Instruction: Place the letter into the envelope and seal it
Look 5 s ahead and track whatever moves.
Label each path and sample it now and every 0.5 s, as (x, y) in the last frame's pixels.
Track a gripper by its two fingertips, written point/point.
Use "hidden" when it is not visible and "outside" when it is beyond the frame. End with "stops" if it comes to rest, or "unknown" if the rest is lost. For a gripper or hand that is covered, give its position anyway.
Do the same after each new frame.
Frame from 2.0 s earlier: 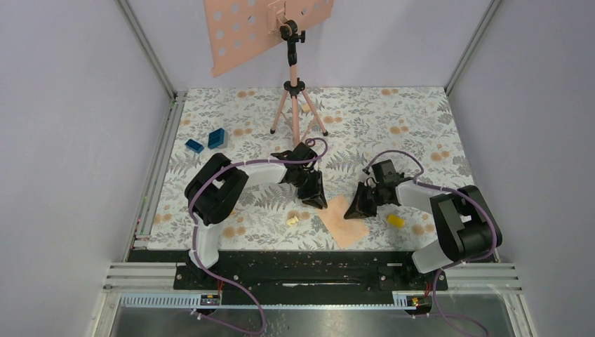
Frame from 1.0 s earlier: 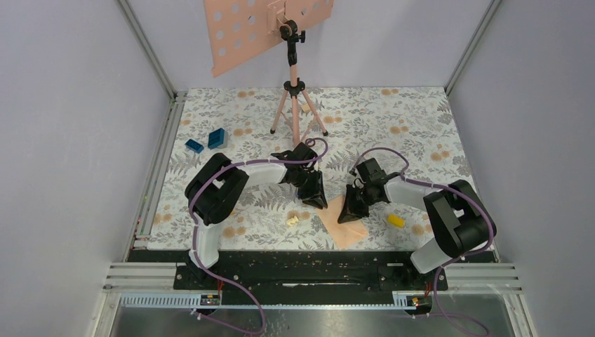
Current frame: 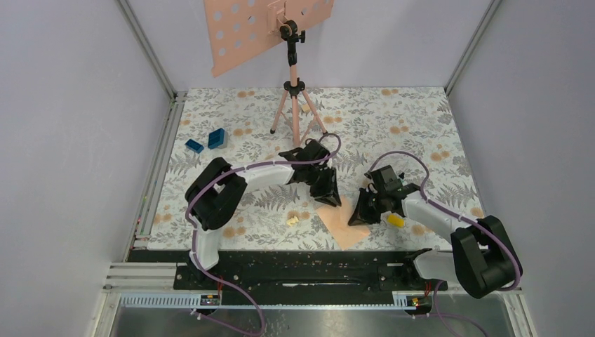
robot's left gripper: (337, 205)/(341, 204) (346, 211)/(349, 210) (342, 213)/(346, 213) (341, 216)/(344, 215) (338, 214)/(341, 213) (335, 212)/(338, 211) (339, 222)/(340, 222) stops
robot's right gripper: (349, 223)/(349, 223) (355, 223)/(355, 223) (358, 227)/(358, 227) (340, 221)/(340, 221) (341, 224)/(341, 224) stops

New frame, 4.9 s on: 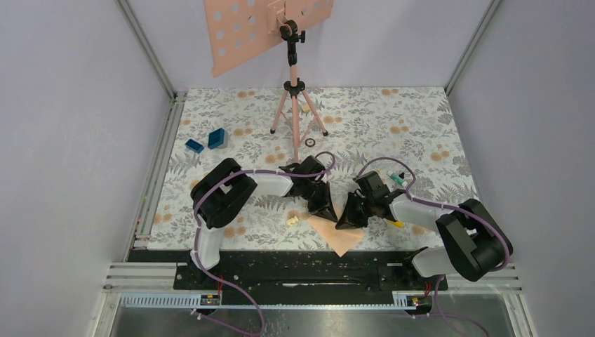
robot's left gripper: (337, 220)/(337, 220) (335, 222)/(336, 221) (335, 222)/(335, 222) (335, 222)/(335, 221) (334, 221)/(335, 221) (334, 220)/(334, 220) (332, 220)/(333, 219) (330, 218)/(331, 218) (334, 222)/(335, 222) (328, 221)/(329, 221) (324, 218)/(324, 218)
robot's right gripper: (337, 227)/(337, 227) (341, 227)/(341, 227) (335, 228)/(335, 228) (331, 228)/(331, 228) (335, 223)/(335, 223) (333, 227)/(333, 227) (349, 230)/(349, 230) (356, 231)/(356, 231) (347, 223)/(347, 223) stops

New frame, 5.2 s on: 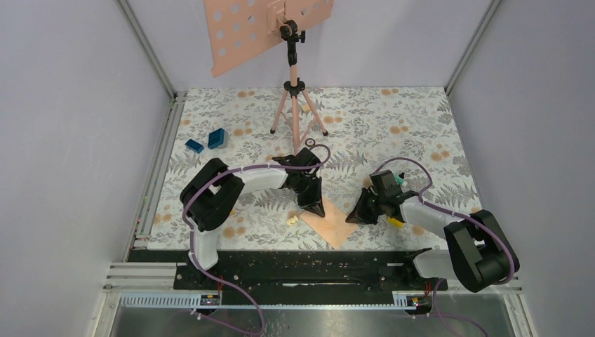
robot's left gripper: (324, 215)/(324, 215) (325, 217)/(325, 217) (333, 213)/(333, 213) (330, 217)/(331, 217) (325, 217)/(325, 217) (327, 221)/(327, 221) (324, 221)/(324, 221) (326, 211)/(326, 211) (316, 192)/(317, 192) (309, 191)/(311, 191) (307, 195)/(320, 196)
robot's right gripper: (348, 220)/(348, 220) (348, 220)/(348, 220) (350, 214)/(350, 214) (350, 220)/(350, 220) (362, 214)/(362, 214) (349, 215)/(349, 215) (352, 222)/(352, 222) (363, 197)/(363, 197) (383, 194)/(383, 194) (395, 186)/(400, 189) (393, 179)/(411, 187)

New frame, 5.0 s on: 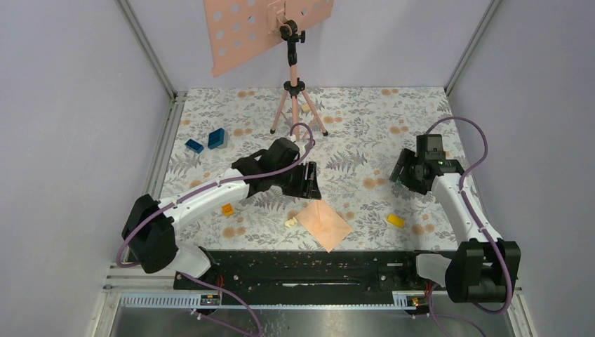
green and white glue stick: (398, 179) (398, 179) (398, 179) (397, 179) (397, 179) (393, 179) (387, 180) (384, 179) (380, 179) (376, 179) (372, 178)
robot's left gripper: (307, 195)/(320, 196) (303, 196)/(317, 199) (301, 191)/(320, 195) (300, 185)/(320, 190) (299, 188)/(319, 192) (300, 187)/(320, 191) (299, 187)/(319, 191) (297, 187)/(317, 190) (294, 185)/(315, 189) stops
robot's right gripper: (392, 179)/(410, 187) (399, 174)/(418, 184) (397, 171)/(415, 180) (390, 172)/(408, 180) (388, 172)/(405, 180) (385, 178)/(400, 184) (377, 183)/(390, 185) (378, 183)/(387, 185) (373, 182)/(384, 183) (367, 182)/(380, 184) (363, 177)/(375, 180)

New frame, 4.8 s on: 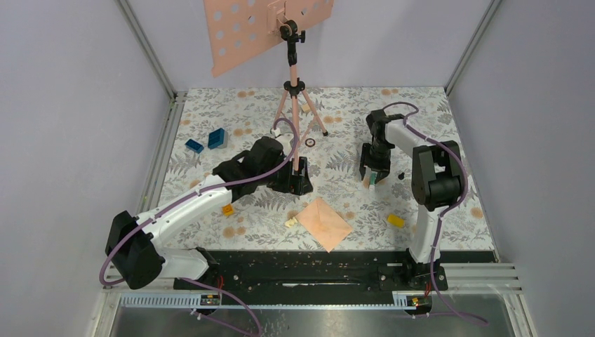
green and white glue stick: (373, 179) (371, 178) (369, 177) (364, 176) (360, 176) (351, 180) (335, 179) (328, 163) (324, 159) (325, 160) (330, 164)
robot's left gripper: (291, 184)/(312, 188) (288, 183)/(309, 187) (283, 184)/(303, 188) (279, 184)/(299, 188) (279, 185)/(299, 189) (286, 189)/(305, 191) (303, 174)/(315, 174) (315, 183)/(323, 187) (322, 180)/(320, 182) (325, 179)/(324, 179) (320, 172)/(332, 179)
robot's right gripper: (363, 179)/(376, 182) (363, 174)/(376, 178) (359, 175)/(373, 180) (355, 173)/(367, 178) (359, 177)/(361, 178) (345, 177)/(347, 177) (331, 181)/(333, 181) (324, 163)/(325, 163) (321, 160)/(320, 160) (320, 161)/(320, 161) (325, 166)/(328, 167)

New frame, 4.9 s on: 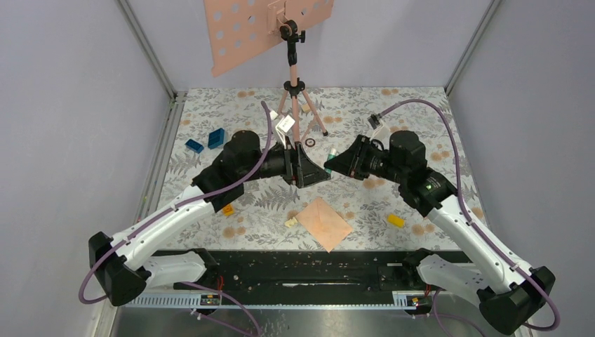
robot's left gripper: (320, 169)/(331, 175) (317, 181)/(330, 188) (319, 181)/(329, 186) (323, 182)/(326, 183) (317, 183)/(320, 185) (319, 182)/(320, 184) (320, 179)/(321, 180) (321, 178)/(322, 179) (321, 177)/(321, 179) (311, 165)/(328, 180) (314, 167)/(333, 178)
robot's right gripper: (326, 164)/(328, 164) (325, 171)/(328, 172) (321, 173)/(324, 174) (321, 171)/(323, 172) (315, 173)/(316, 172) (313, 171)/(313, 170) (311, 184)/(311, 176) (315, 174)/(317, 164) (314, 158)/(314, 158) (323, 151)/(326, 151) (322, 153)/(325, 153)

